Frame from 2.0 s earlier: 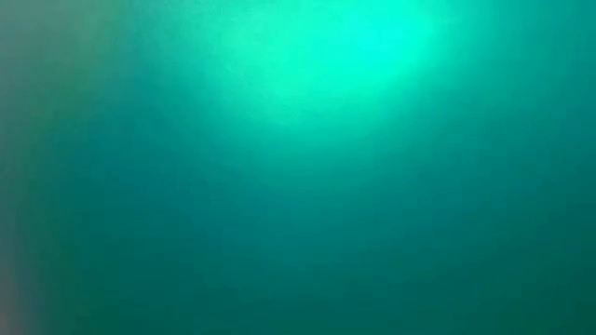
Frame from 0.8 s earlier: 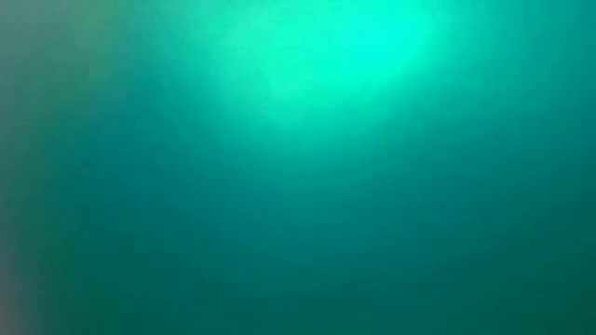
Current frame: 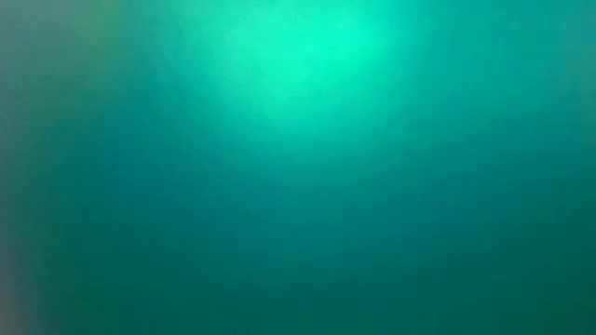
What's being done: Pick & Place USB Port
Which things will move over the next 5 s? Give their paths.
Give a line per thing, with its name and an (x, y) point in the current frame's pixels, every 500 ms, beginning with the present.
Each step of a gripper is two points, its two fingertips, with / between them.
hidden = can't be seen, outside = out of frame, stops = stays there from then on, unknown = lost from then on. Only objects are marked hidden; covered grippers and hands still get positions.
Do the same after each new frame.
robot's left gripper: (160, 7)/outside outside outside outside outside outside outside outside outside outside outside/(32, 44)
robot's right gripper: (400, 119)/(401, 119) outside outside outside outside outside outside outside outside outside outside

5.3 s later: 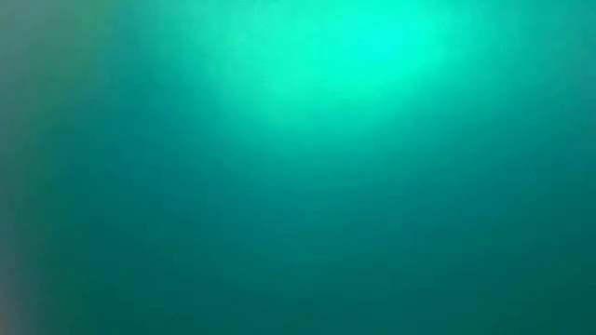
robot's left gripper: outside/(9, 57) outside outside outside (11, 121)/outside outside (58, 105)/(59, 105) outside outside outside outside

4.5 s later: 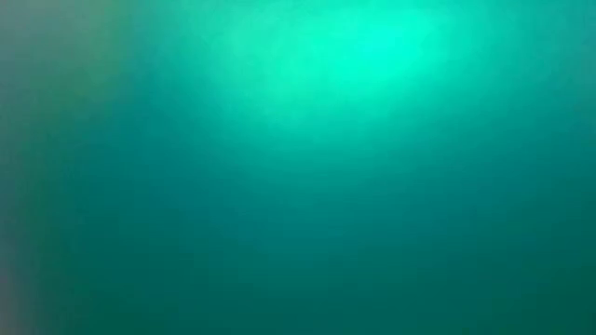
robot's left gripper: outside outside outside outside outside outside outside outside (201, 0)/outside (111, 55)/(139, 43) (76, 148)/(112, 144)
robot's right gripper: outside outside outside outside outside outside outside/(560, 17) outside/(382, 20) (406, 124)/(398, 145) (385, 133)/(380, 151) (348, 125)/(348, 144)

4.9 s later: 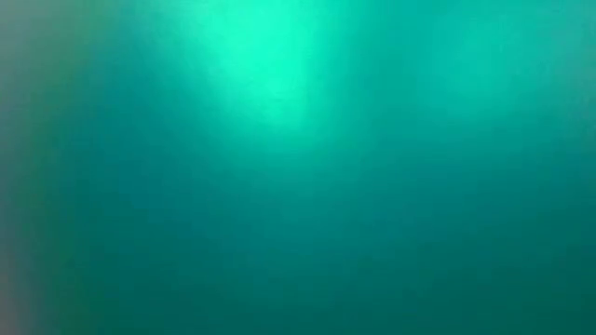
robot's left gripper: (87, 140)/(122, 134) (93, 170)/(130, 163) (125, 154)/(161, 144) (137, 160)/(175, 152) (178, 148)/(207, 129) (131, 111)/(115, 101) (162, 146)/(148, 143) (178, 167)/(158, 164) (160, 179)/(156, 179) (165, 78)/(166, 75) outside
robot's right gripper: (352, 128)/(351, 146) (330, 112)/(332, 133) (332, 108)/(334, 130) (323, 105)/(325, 126) (319, 106)/(322, 126) (318, 108)/(321, 127) (315, 110)/(318, 128) (310, 112)/(314, 128) (309, 112)/(313, 128) (304, 108)/(310, 126) (299, 102)/(305, 119)

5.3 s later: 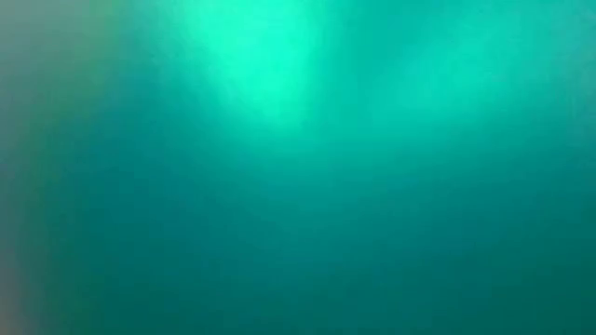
robot's left gripper: outside outside outside outside (165, 7)/outside (164, 13)/outside (167, 14)/outside (172, 16)/outside (207, 5)/outside outside outside
robot's right gripper: (301, 79)/(307, 95) (337, 22)/(338, 42) (360, 17)/(360, 39) (346, 46)/(346, 65) (363, 101)/(354, 135) (342, 171)/(333, 187) (318, 202)/(318, 203) (323, 13)/(323, 13) outside outside outside

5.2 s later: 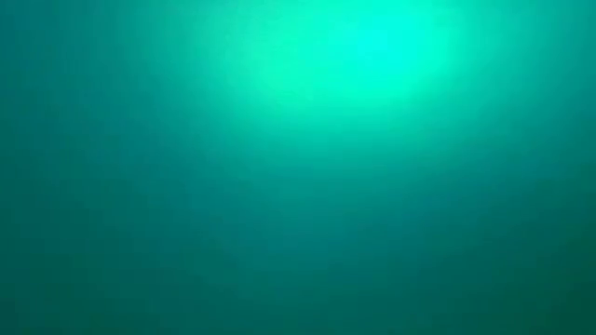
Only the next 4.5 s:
robot's left gripper: outside outside (210, 4)/outside (182, 32)/outside (169, 82)/(169, 53) (171, 84)/(173, 57) (170, 83)/(171, 55) (169, 88)/(169, 63) (166, 94)/(165, 69) (167, 89)/(165, 61)
robot's right gripper: outside outside outside (410, 20)/(407, 31) (422, 70)/(420, 79) (430, 69)/(429, 76) (452, 76)/(451, 84) (461, 82)/(459, 89) (465, 98)/(463, 105) (464, 96)/(462, 103)

